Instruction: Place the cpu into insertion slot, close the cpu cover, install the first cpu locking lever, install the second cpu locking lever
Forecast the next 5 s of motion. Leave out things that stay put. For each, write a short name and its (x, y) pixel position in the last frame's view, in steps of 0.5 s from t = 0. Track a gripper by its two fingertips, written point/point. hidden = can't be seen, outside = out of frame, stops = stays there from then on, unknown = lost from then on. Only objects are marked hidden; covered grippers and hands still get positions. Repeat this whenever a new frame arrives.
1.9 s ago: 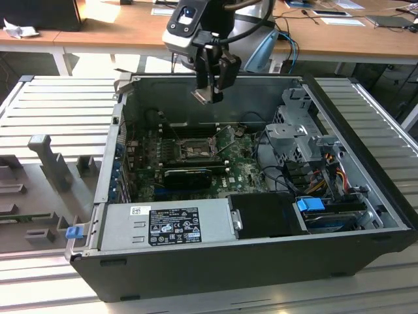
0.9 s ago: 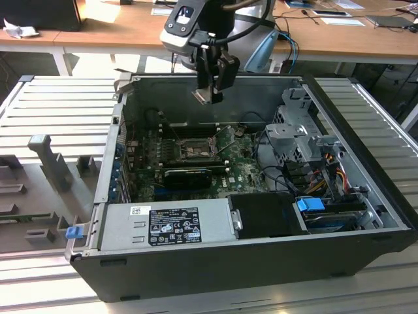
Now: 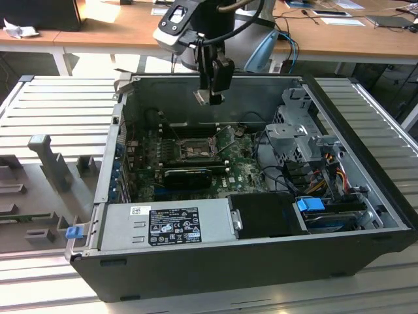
silver square CPU: (209, 97) (209, 98) (209, 99) (209, 100) (209, 102) (209, 104) (209, 106) (208, 109) (208, 113) (207, 118) (207, 121)
gripper: (214, 104)/(206, 91) (214, 106)/(207, 92) (214, 107)/(207, 93) (213, 108)/(207, 94) (213, 110)/(208, 96) (212, 112)/(208, 98) (212, 114)/(208, 100) (212, 117)/(208, 103) (210, 121)/(207, 107) (210, 126)/(207, 112) (209, 130)/(206, 116)

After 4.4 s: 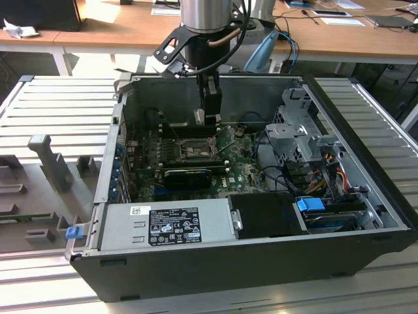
silver square CPU: (207, 117) (207, 121) (206, 124) (206, 128) (205, 131) (205, 133) (204, 135) (203, 137) (202, 139) (201, 142) (200, 144)
gripper: (210, 125)/(207, 111) (209, 129)/(206, 116) (208, 134)/(206, 120) (207, 136)/(206, 122) (206, 139)/(205, 126) (206, 142)/(204, 128) (206, 143)/(203, 129) (205, 145)/(203, 131) (202, 148)/(200, 134) (202, 151)/(200, 137) (201, 152)/(199, 138)

